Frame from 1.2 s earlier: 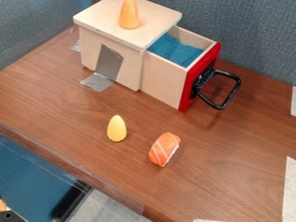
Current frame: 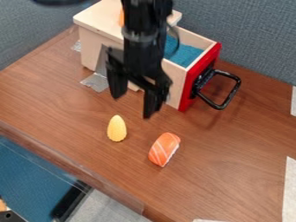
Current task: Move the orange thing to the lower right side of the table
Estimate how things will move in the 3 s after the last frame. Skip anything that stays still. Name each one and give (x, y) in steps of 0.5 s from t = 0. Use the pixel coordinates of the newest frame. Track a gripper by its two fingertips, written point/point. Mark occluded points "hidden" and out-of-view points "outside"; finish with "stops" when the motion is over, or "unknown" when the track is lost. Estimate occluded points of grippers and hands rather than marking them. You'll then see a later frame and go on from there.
orange salmon sushi toy: (164, 149) (168, 152) (172, 154) (177, 153) (187, 164) (198, 192) (197, 201)
black robot gripper: (116, 98)/(147, 118) (132, 123)/(160, 145) (147, 148)/(173, 172) (158, 157)/(181, 178) (169, 169)/(189, 188) (178, 195)/(199, 217) (177, 204)/(197, 220)

